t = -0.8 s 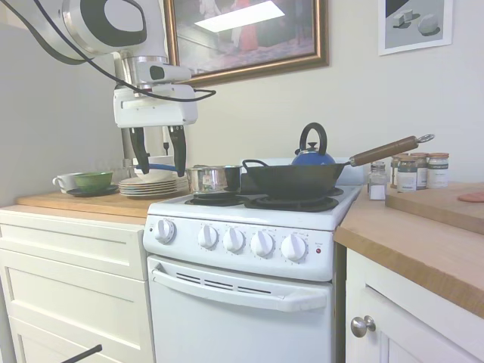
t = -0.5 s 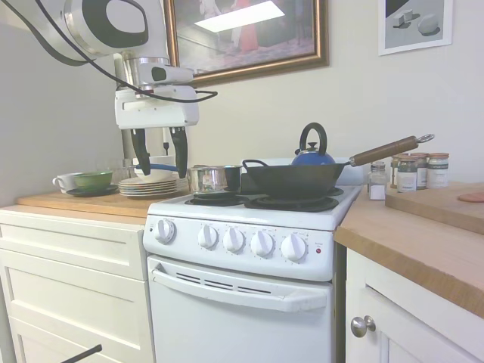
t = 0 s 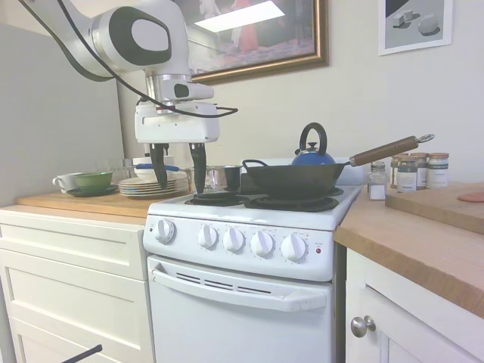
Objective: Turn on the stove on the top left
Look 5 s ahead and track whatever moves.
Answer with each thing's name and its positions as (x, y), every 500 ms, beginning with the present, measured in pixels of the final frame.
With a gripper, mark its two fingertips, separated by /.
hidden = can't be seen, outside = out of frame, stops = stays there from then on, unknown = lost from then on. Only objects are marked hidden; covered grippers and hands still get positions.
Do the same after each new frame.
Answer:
gripper: (197, 188)/(168, 186) (219, 200)/(193, 198) (225, 214)/(209, 213) (224, 222)/(220, 222) (225, 224)/(225, 224) (228, 223)/(228, 223) (230, 226)/(230, 226) (235, 222)/(235, 222) (238, 227)/(238, 227) stops

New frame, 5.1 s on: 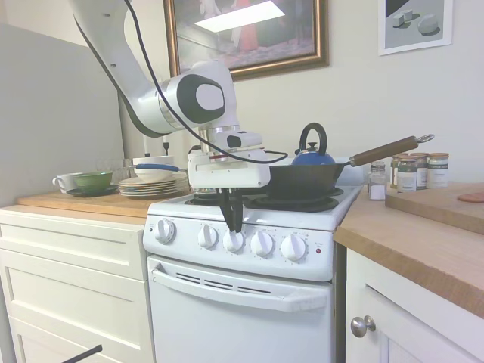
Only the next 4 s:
gripper: (235, 228)/(235, 228) (232, 231)/(232, 231) (225, 230)/(225, 230) (224, 236)/(224, 236) (227, 240)/(227, 240) (226, 241)/(226, 241) (217, 214)/(217, 214) (214, 199)/(214, 199) (218, 205)/(208, 204)

